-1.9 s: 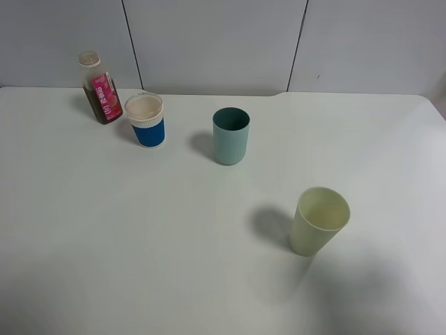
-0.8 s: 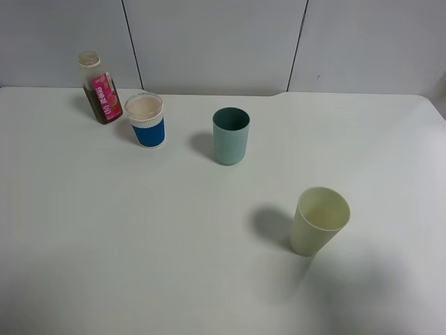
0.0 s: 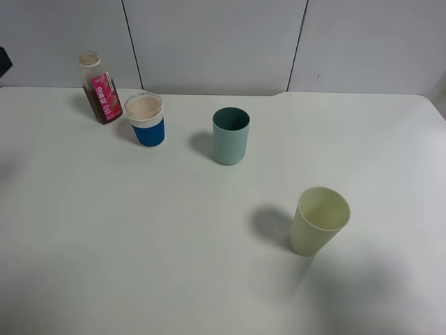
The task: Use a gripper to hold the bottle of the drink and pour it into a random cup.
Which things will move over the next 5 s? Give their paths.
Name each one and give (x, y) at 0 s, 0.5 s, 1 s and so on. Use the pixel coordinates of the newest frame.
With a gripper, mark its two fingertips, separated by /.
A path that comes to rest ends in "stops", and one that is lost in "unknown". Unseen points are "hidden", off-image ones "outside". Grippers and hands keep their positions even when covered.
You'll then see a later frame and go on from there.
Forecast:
plastic drink bottle with pink label: (100, 90) (100, 90) (100, 90) (100, 90) (100, 90) (100, 90) (100, 90) (100, 90) (103, 90) (105, 85) (101, 80)
black robot gripper: (11, 63)/(0, 56) (21, 84)/(0, 77) (33, 99)/(1, 93) (50, 99)/(8, 94) (66, 105)/(25, 100) (89, 102)/(50, 96) (113, 101)/(75, 94) (126, 103)/(89, 95) (126, 101)/(98, 95) (122, 97)/(102, 93) (117, 95)/(97, 89)

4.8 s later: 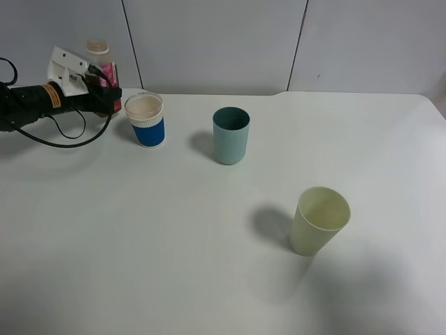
plastic drink bottle with pink label: (104, 80) (98, 79) (93, 78) (89, 77) (93, 79) (96, 82) (95, 83) (94, 82) (94, 81) (93, 79) (92, 77)
black robot gripper: (121, 94)/(100, 90) (113, 96)/(94, 88) (105, 97)/(88, 87) (98, 98)/(84, 85) (99, 99)/(87, 82) (99, 99)/(91, 80) (96, 98)/(91, 78) (94, 96)/(91, 76) (93, 94)/(92, 74) (91, 91)/(91, 71) (90, 89)/(90, 69)

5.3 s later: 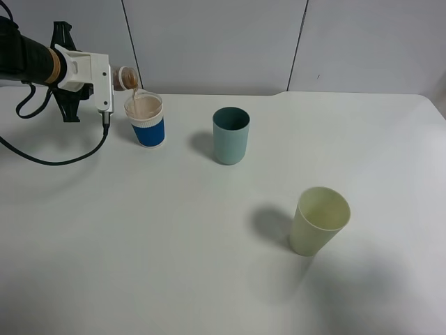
plastic drink bottle with pink label: (91, 75) (91, 75) (90, 75) (88, 75) (88, 76) (88, 76) (87, 76) (89, 71) (91, 70) (90, 69) (90, 64)
black robot gripper: (89, 87)/(90, 68) (89, 87)/(90, 68) (87, 87)/(88, 67) (85, 87)/(87, 67) (84, 87)/(87, 67) (83, 86)/(87, 67) (82, 85)/(87, 66) (84, 81)/(90, 61) (85, 79)/(93, 59) (83, 78)/(92, 58) (83, 72)/(92, 53)

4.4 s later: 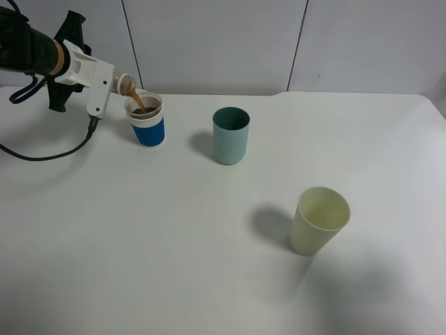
plastic drink bottle with pink label: (91, 70) (90, 64) (92, 63) (94, 62) (96, 60) (98, 56) (100, 55) (101, 48) (103, 48) (100, 32) (89, 33)
black robot gripper: (84, 79)/(92, 59) (82, 73)/(91, 53) (84, 71)/(94, 52) (85, 70)/(97, 51) (87, 66)/(99, 48) (88, 61)/(102, 43) (90, 61)/(103, 43) (94, 56)/(103, 36) (103, 60)/(102, 39) (105, 47)/(94, 27) (99, 52)/(82, 36)

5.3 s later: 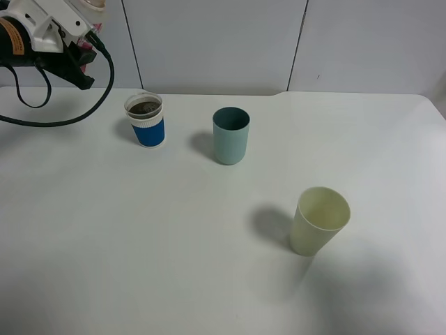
plastic drink bottle with pink label: (81, 36) (65, 24) (43, 60) (60, 96) (69, 106) (78, 116) (79, 119) stops
black robot gripper: (95, 57)/(75, 43) (89, 46)/(63, 37) (73, 79)/(45, 74) (86, 111)/(61, 106) (93, 119)/(69, 114) (100, 127)/(78, 122) (105, 133)/(76, 125) (109, 138)/(72, 127) (110, 135)/(64, 121) (96, 107)/(47, 101) (80, 76)/(31, 80)

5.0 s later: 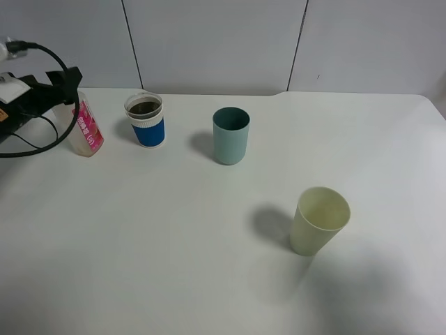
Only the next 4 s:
black robot gripper: (79, 74)/(29, 79) (55, 26)/(2, 34) outside outside outside outside outside outside outside

